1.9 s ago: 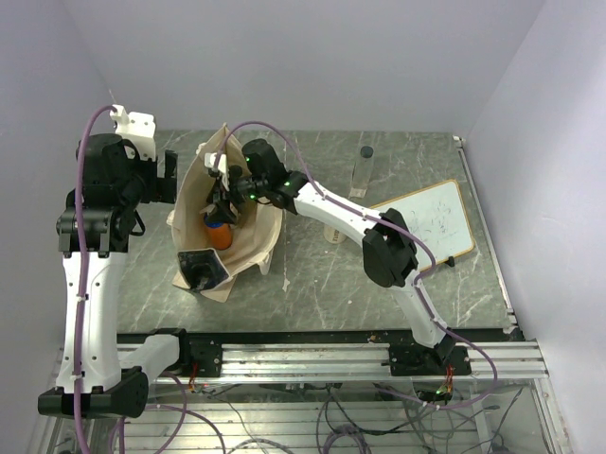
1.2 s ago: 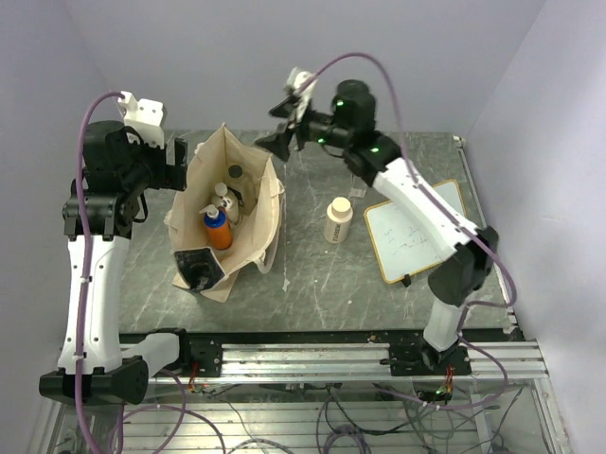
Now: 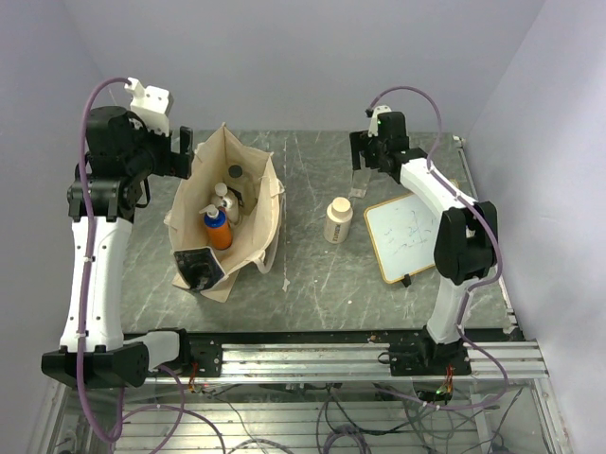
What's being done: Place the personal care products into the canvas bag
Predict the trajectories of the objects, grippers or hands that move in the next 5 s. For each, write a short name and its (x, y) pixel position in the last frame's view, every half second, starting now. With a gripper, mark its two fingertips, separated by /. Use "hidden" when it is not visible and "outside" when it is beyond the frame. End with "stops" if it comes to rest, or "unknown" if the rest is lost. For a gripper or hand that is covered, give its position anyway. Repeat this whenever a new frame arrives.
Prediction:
clear bottle with dark cap: (362, 172) (363, 173) (353, 167) (329, 160) (307, 218) (298, 254) (301, 257) (311, 251) (317, 248) stops
left gripper: (187, 129)/(187, 174) (188, 120)/(186, 167) (203, 113)/(198, 158) (210, 105)/(204, 151) (222, 113)/(216, 157) (235, 127)/(226, 170) (245, 143)/(234, 185) (256, 149)/(244, 191) (265, 155)/(252, 197) (292, 173)/(276, 213) (333, 201)/(311, 239)
right gripper: (354, 138)/(357, 169) (359, 145)/(360, 168) (352, 143)/(354, 163) (343, 134)/(334, 157) (313, 193)/(307, 217) (299, 232)/(297, 254) (302, 238)/(302, 260) (310, 232)/(314, 257) (316, 229)/(322, 260) (340, 204)/(340, 239) (381, 164)/(373, 199)

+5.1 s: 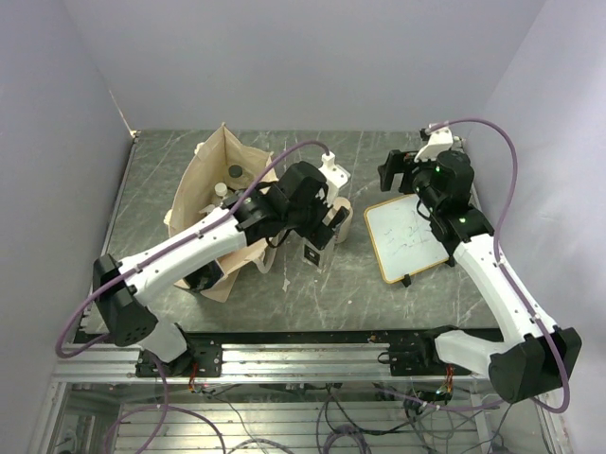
clear bottle with dark cap: (317, 248) (317, 248) (317, 248) (317, 248) (319, 247) (307, 218) (278, 186) (238, 192) (215, 220) (210, 240) (211, 241)
left gripper: (346, 209)/(322, 246) (347, 212)/(325, 248) (349, 217)/(326, 252) (350, 222)/(328, 256) (344, 229)/(325, 256) (315, 202)/(301, 226) (270, 171)/(260, 195) (228, 179)/(220, 204) (211, 203)/(202, 229) (212, 220)/(202, 241) (215, 220)/(205, 241)
right gripper: (393, 152)/(383, 187) (403, 154)/(390, 189) (408, 157)/(393, 191) (414, 159)/(395, 194) (415, 160)/(396, 194) (410, 152)/(393, 185) (390, 145)/(375, 176) (350, 150)/(336, 179) (319, 162)/(304, 191) (292, 193)/(279, 222) (264, 231)/(256, 252)

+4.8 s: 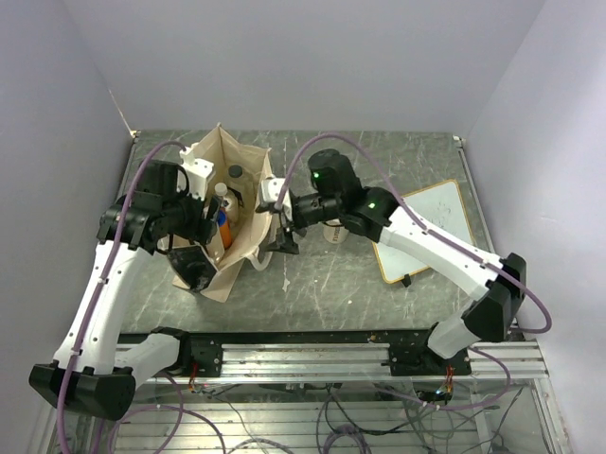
left gripper: (216, 219)/(206, 240) (214, 220)/(204, 242) (214, 220)/(205, 242) (217, 216)/(207, 238) (220, 213)/(211, 234) (223, 214)/(213, 235) (227, 207)/(219, 229) (221, 222)/(211, 240) (217, 227)/(205, 245) (217, 227)/(206, 246) (225, 209)/(212, 242)
right gripper: (276, 223)/(265, 249) (250, 240)/(244, 255) (239, 244)/(235, 254) (236, 241)/(231, 250) (234, 239)/(230, 247) (235, 237)/(231, 245) (237, 231)/(233, 237) (238, 227)/(234, 234) (237, 226)/(233, 233) (236, 225)/(232, 232) (237, 216)/(237, 233)

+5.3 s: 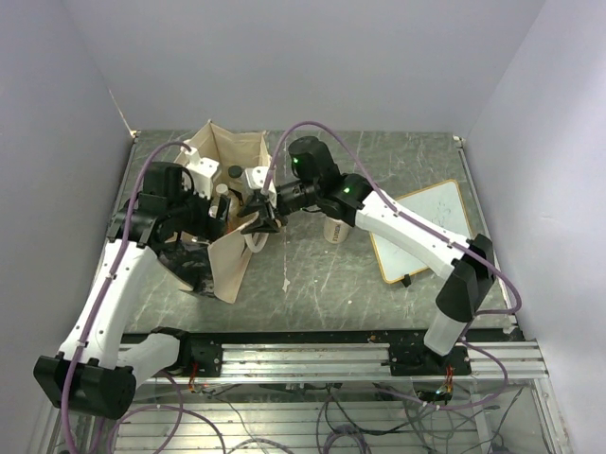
left gripper: (226, 201)/(215, 238) (221, 197)/(208, 236) (216, 193)/(201, 233) (210, 188)/(194, 230) (209, 223)/(195, 255) (209, 258)/(196, 280) (218, 279)/(209, 293) stops
right gripper: (239, 211)/(241, 233) (268, 201)/(273, 224) (298, 190)/(305, 215) (328, 180)/(337, 206) (329, 188)/(339, 214) (329, 197)/(341, 222) (328, 201)/(342, 226) (327, 201)/(342, 227) (326, 203)/(342, 229) (332, 200)/(346, 226) (334, 199)/(346, 223)

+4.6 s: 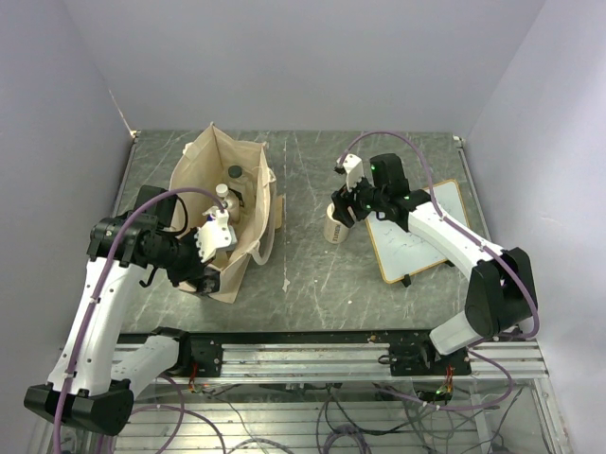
cream bottle with lettering: (338, 220) (338, 220) (338, 220) (330, 213) (317, 199) (293, 192) (256, 194) (219, 203) (212, 219) (206, 234) (207, 239)
left gripper: (218, 275)/(209, 289) (217, 276)/(208, 290) (217, 276)/(208, 290) (215, 277)/(207, 290) (212, 279)/(204, 290) (210, 279)/(202, 290) (210, 278)/(202, 288) (209, 277)/(202, 288) (206, 276)/(199, 286) (203, 274)/(196, 285) (202, 273)/(194, 283)
right gripper: (333, 200)/(347, 225) (334, 199)/(346, 222) (332, 200)/(345, 223) (328, 191)/(337, 214) (321, 175)/(324, 198) (301, 165)/(298, 188) (261, 161)/(254, 185) (223, 168)/(210, 192) (214, 184)/(205, 207) (206, 199)/(201, 221) (209, 207)/(208, 228)

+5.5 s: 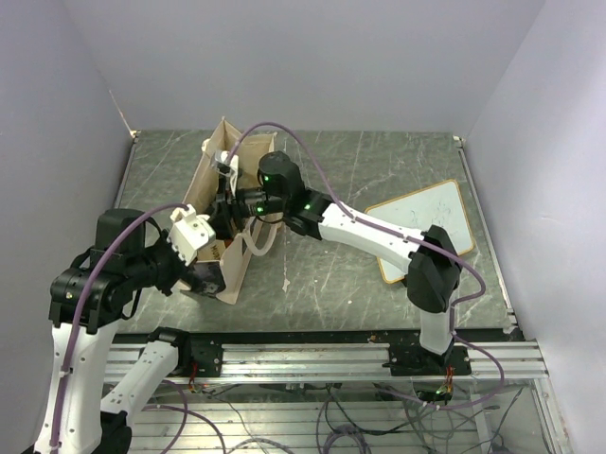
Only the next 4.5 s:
left gripper: (201, 271)/(193, 282) (200, 273)/(192, 284) (199, 275)/(191, 286) (199, 277)/(191, 287) (199, 279)/(191, 289) (202, 283)/(194, 293) (211, 288)/(203, 298) (212, 289)/(204, 299) (206, 287)/(199, 297) (199, 284)/(192, 294)
right gripper: (212, 214)/(214, 235) (209, 224)/(215, 245) (205, 234)/(217, 256) (205, 239)/(218, 261) (208, 243)/(222, 263) (205, 241)/(221, 261) (196, 234)/(215, 257) (187, 230)/(209, 256) (183, 227)/(202, 249) (186, 216)/(195, 239)

